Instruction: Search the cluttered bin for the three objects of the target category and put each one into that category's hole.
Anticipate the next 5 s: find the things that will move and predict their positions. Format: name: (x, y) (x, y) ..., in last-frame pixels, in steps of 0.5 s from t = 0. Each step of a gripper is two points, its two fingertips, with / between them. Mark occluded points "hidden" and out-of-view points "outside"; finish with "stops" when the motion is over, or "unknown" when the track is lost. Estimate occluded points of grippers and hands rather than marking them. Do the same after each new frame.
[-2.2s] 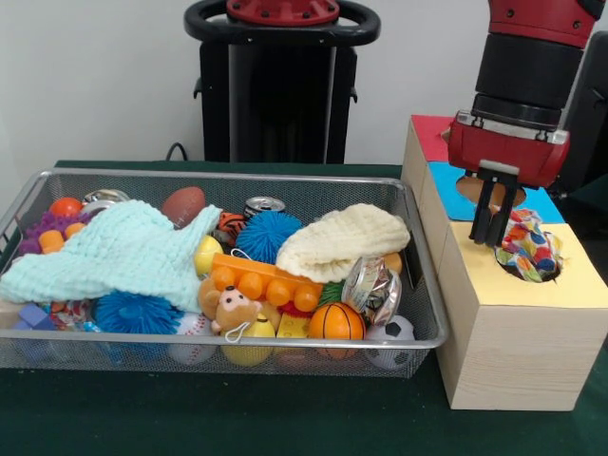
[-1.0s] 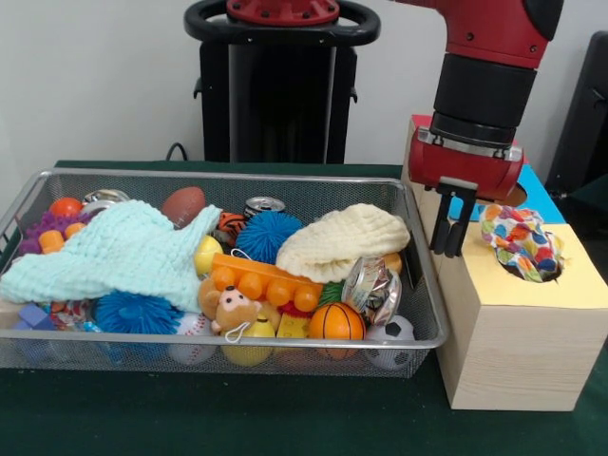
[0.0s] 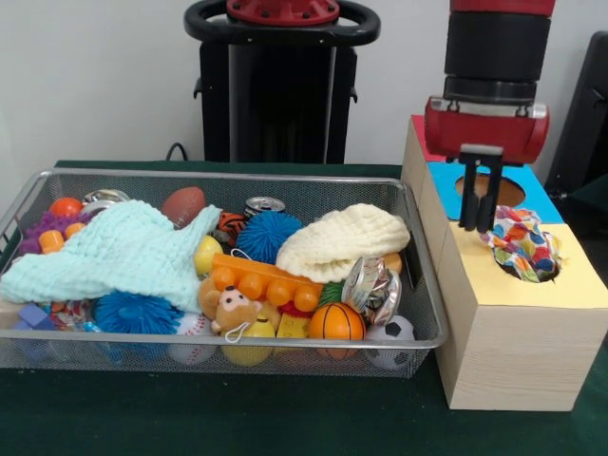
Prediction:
crumpled polka-dot paper: (522, 241) (520, 240) (520, 240) (520, 240) (520, 242) (520, 245) (521, 249) (522, 256) hidden hidden hidden
gripper: (463, 233)/(463, 233) (506, 180)/(506, 180) (519, 176)/(519, 176) (521, 196)/(521, 196) (513, 214)/(513, 214) (516, 227)/(516, 227) (515, 233)/(515, 233) (518, 248)/(518, 248) (525, 286)/(525, 286) (525, 314)/(525, 314) (526, 312)/(526, 312)

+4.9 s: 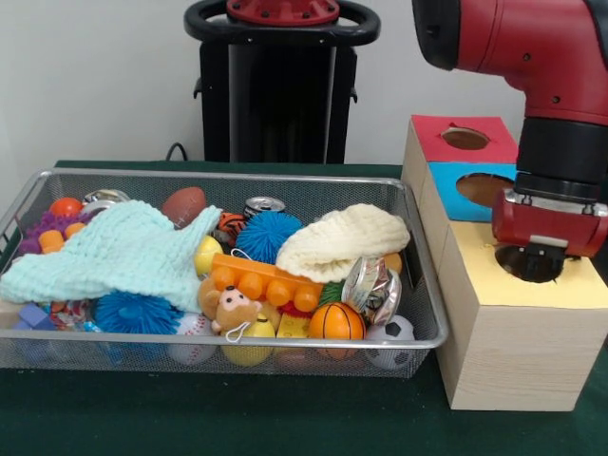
gripper: (526, 312)/(526, 312) (514, 293)/(514, 293) (553, 221)/(553, 221) (594, 154)/(594, 154) (532, 154)/(532, 154) (357, 187)/(357, 187) (259, 219)/(259, 219) (190, 263)/(190, 263) (124, 286)/(124, 286) (78, 283)/(78, 283) (63, 285)/(63, 285)

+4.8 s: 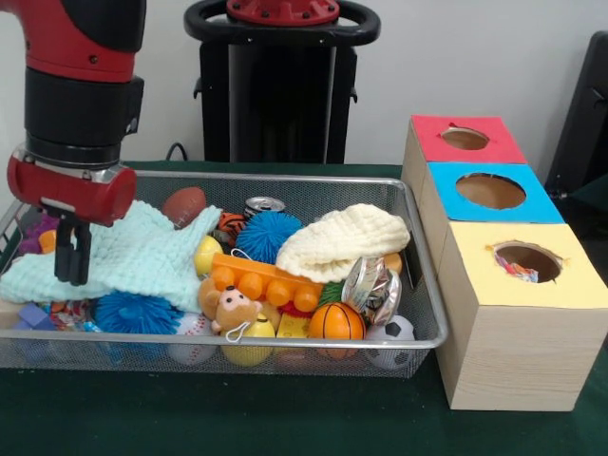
mint green cloth: (122, 256) (122, 256) (122, 258) (126, 260) (139, 255) (175, 235) (209, 222) (219, 221) stops
blue spiky ball: (138, 320) (138, 320) (139, 322) (141, 325) (140, 310) (157, 295) stops
gripper: (70, 282)/(70, 282) (66, 291)/(66, 291) (88, 308)/(88, 308) (109, 315)/(109, 315) (118, 303)/(118, 303) (160, 245)/(160, 245) (204, 232)/(204, 232) (223, 228)/(223, 228) (220, 227)/(220, 227) (223, 225)/(223, 225) (181, 252)/(181, 252)

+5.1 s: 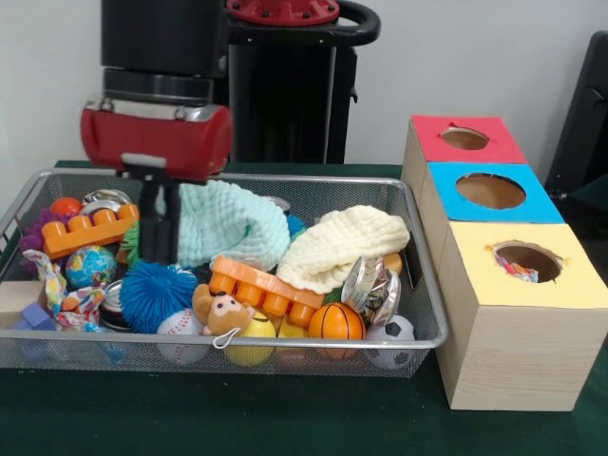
gripper: (151, 264)/(151, 264) (34, 277)/(33, 277) (26, 269)/outside (42, 275)/(2, 265) (63, 282)/(24, 275) (90, 299)/(53, 294) (120, 314)/(84, 309) (158, 314)/(121, 310) (146, 296)/(108, 291) (105, 266)/(64, 257) (77, 263)/(37, 253)

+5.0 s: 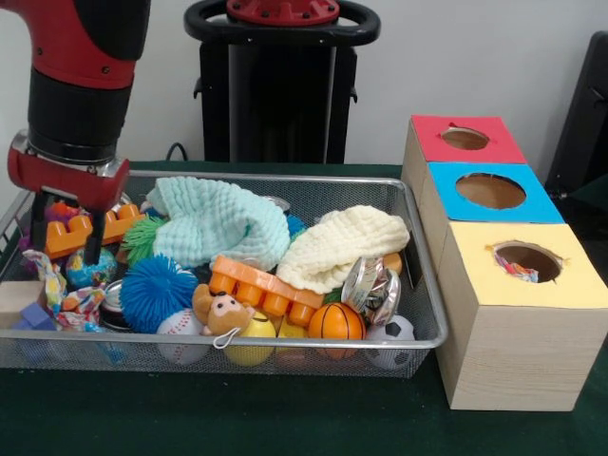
crumpled polka-dot paper: (67, 298) (71, 298) (73, 302) (73, 309) (71, 311) (71, 292) (65, 244) (101, 188) (199, 168) (384, 184) (537, 193)
gripper: (79, 262)/(40, 252) (76, 271)/(39, 262) (86, 290)/(52, 282) (91, 311)/(58, 304) (68, 319)/(68, 319) (72, 307)/(72, 307) (71, 252)/(71, 252) (99, 187)/(99, 187) (172, 167)/(172, 167) (352, 183)/(352, 183) (525, 192)/(525, 192)

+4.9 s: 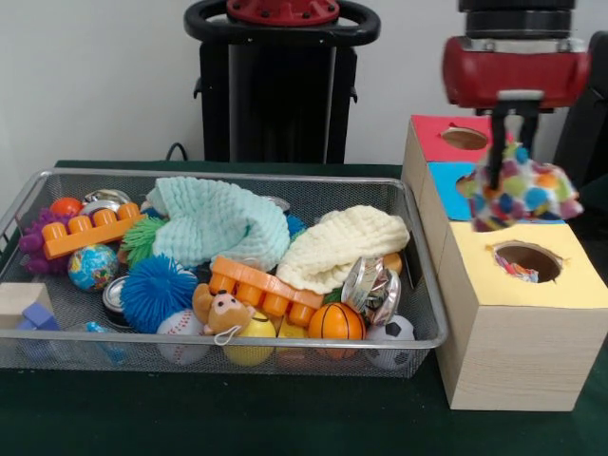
crumpled polka-dot paper: (521, 191) (605, 201) (578, 231) (551, 241) (532, 235) (534, 234) (539, 246) (540, 252) (538, 252) (539, 250) (539, 247)
gripper: (501, 191)/(501, 191) outside (585, 233)/(585, 233) (536, 241)/(536, 241) (514, 232)/(514, 232) (520, 230)/(520, 230) (528, 241)/(528, 241) (536, 257)/(514, 256) (540, 258)/(501, 256) (546, 251)/(507, 249) (561, 216)/(519, 214)

